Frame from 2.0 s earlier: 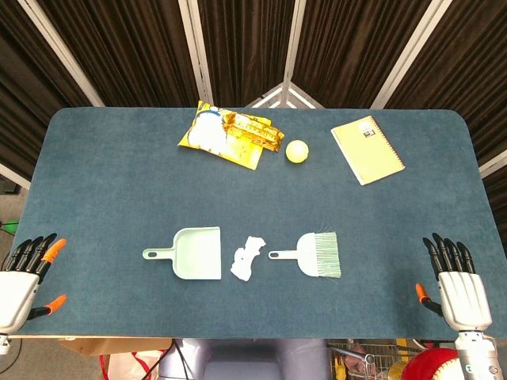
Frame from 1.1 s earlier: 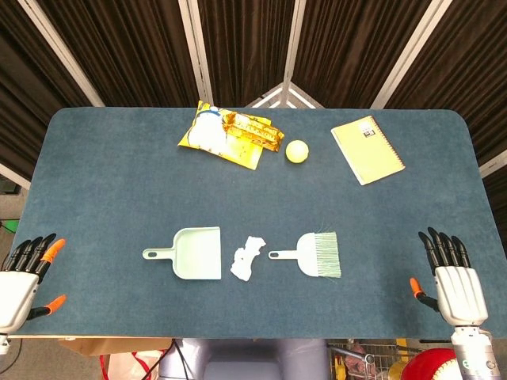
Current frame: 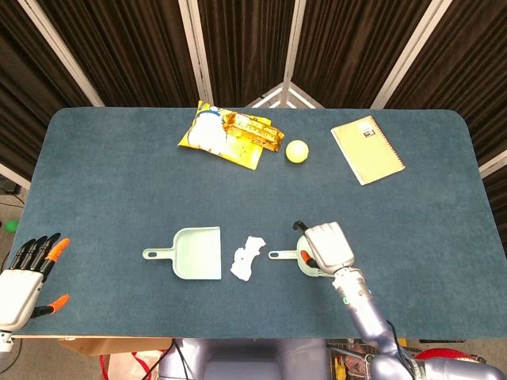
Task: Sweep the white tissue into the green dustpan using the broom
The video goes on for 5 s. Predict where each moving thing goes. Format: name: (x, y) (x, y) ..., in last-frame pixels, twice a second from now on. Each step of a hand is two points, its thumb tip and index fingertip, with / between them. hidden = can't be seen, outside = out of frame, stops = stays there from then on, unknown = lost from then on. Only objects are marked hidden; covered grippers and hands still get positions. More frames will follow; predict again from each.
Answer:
left robot hand: (68, 295)/(68, 239) (70, 296)/(70, 240) (70, 295)/(71, 239) (70, 294)/(70, 237) (69, 294)/(70, 237) (82, 282)/(90, 226) (115, 265)/(124, 229) (152, 261)/(159, 241) (155, 262)/(161, 245) (156, 262)/(161, 247) (163, 256)/(168, 242)
right robot hand: (303, 252)/(295, 227) (292, 260)/(285, 238) (289, 263)/(283, 241) (289, 264)/(284, 247) (290, 264)/(288, 248) (292, 258)/(290, 244) (293, 255)/(292, 242) (293, 255)/(293, 242) (294, 256)/(294, 244) (295, 256)/(295, 242) (293, 260)/(292, 247)

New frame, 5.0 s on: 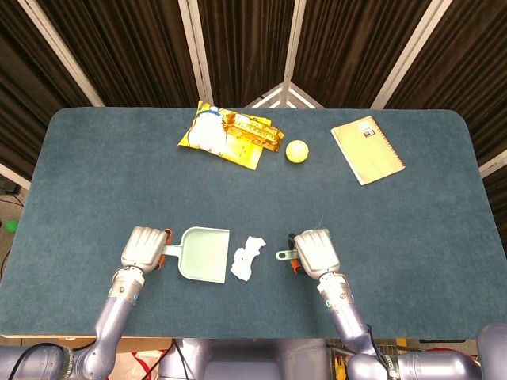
green dustpan: (196, 254) (205, 256) (213, 257) (220, 259) stops
crumpled white tissue: (247, 258) (247, 258) (245, 260) (238, 263) (220, 263) (221, 262) (222, 264) stops
small green hand broom: (310, 252) (295, 256) (273, 256) (252, 261) (241, 251) (273, 245) (261, 256) (235, 270) (253, 252) (274, 231) (286, 228)
left robot hand: (163, 256)/(168, 242) (171, 259)/(177, 245) (180, 258)/(185, 244) (188, 260)/(193, 245) (186, 260)/(191, 245) (183, 260)/(188, 246) (185, 262)/(190, 248) (186, 262)/(191, 248) (187, 262)/(192, 248) (186, 264)/(191, 249) (172, 263)/(184, 218)
right robot hand: (293, 260)/(292, 247) (277, 264)/(276, 250) (257, 264)/(257, 251) (236, 265)/(234, 250) (229, 252)/(228, 235) (263, 246)/(262, 231) (246, 265)/(243, 252) (230, 257)/(232, 246) (243, 241)/(246, 231) (268, 222)/(272, 214) (280, 220)/(284, 212)

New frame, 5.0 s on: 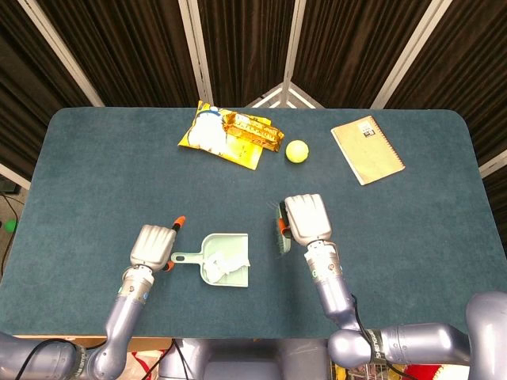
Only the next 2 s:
small green hand broom: (286, 228) (311, 226) (333, 225) stops
left robot hand: (172, 263)/(184, 218) (150, 253)/(157, 204) (139, 245)/(143, 193) (124, 256)/(126, 200) (107, 272)/(108, 215)
right robot hand: (280, 220)/(284, 212) (307, 214)/(311, 207) (325, 199)/(326, 191) (336, 224)/(337, 198) (349, 253)/(348, 202)

